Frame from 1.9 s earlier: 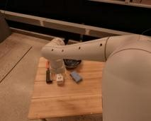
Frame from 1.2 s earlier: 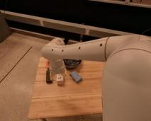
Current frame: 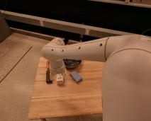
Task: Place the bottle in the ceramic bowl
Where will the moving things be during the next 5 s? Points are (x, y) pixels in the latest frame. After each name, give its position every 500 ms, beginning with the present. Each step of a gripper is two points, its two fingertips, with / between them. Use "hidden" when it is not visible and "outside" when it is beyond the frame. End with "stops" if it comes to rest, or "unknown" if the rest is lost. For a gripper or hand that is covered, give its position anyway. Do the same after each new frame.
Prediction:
robot's right gripper: (52, 80)/(67, 78) (52, 80)/(67, 78) (48, 75)/(63, 72) (45, 70)/(60, 66) (49, 71)/(63, 69) (54, 71)/(67, 72) (54, 73)/(65, 72) (54, 74)/(65, 74) (55, 73)/(66, 73) (54, 74)/(64, 72) (53, 79)/(63, 76)

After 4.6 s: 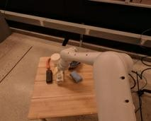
white labeled bottle: (60, 75) (59, 74) (59, 73) (60, 70) (63, 66) (67, 67) (70, 66) (78, 62) (76, 58) (75, 58) (75, 57)
white paper cup: (56, 60) (55, 59) (54, 59) stops
robot's right gripper: (53, 75)/(64, 73) (53, 79)/(62, 77) (57, 76)/(59, 76) (58, 72)/(59, 71) (62, 70)/(63, 70) (65, 70)/(66, 70) (70, 68)/(71, 68) (77, 64)/(78, 64) (75, 61)/(76, 61) stops

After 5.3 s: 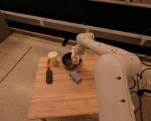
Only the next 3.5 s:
white labeled bottle: (75, 56) (73, 58) (72, 58) stops
robot's right gripper: (75, 59)/(75, 59) (70, 60)/(74, 60) (69, 60)/(74, 60) (69, 60)/(74, 60) (70, 60)/(73, 60) (67, 60)/(77, 60) stops

